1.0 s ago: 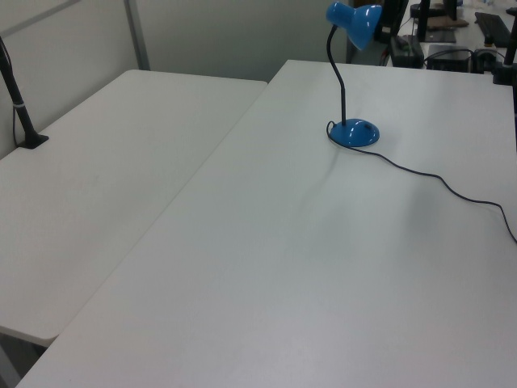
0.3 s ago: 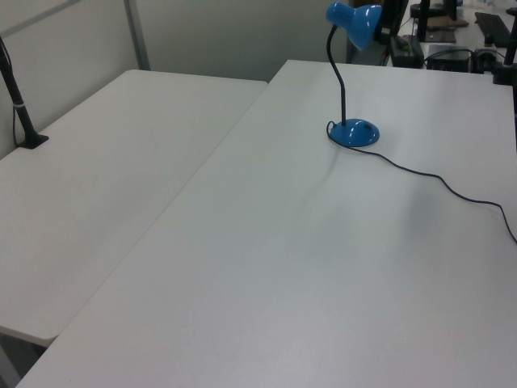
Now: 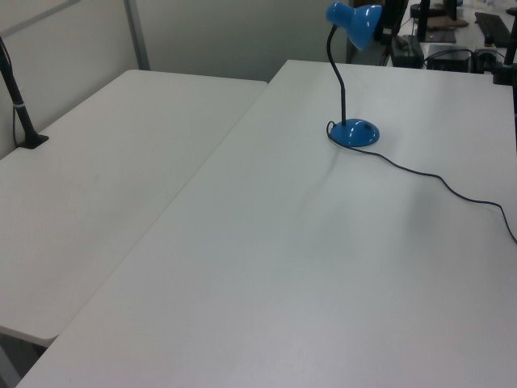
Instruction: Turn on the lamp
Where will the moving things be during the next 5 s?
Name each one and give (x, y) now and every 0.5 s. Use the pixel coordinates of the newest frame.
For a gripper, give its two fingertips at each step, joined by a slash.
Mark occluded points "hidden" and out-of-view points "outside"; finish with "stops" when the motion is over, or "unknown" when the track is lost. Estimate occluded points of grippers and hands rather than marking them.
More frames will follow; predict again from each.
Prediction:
gripper: (395, 33)/(386, 45) (423, 47)/(429, 60) (423, 81)/(427, 87) (402, 100)/(402, 101) (380, 115)/(380, 116) (368, 121)/(368, 121) (367, 123)/(367, 123) (364, 123)/(364, 123) (380, 119)/(380, 119) (429, 92)/(430, 92) (407, 51)/(407, 52)

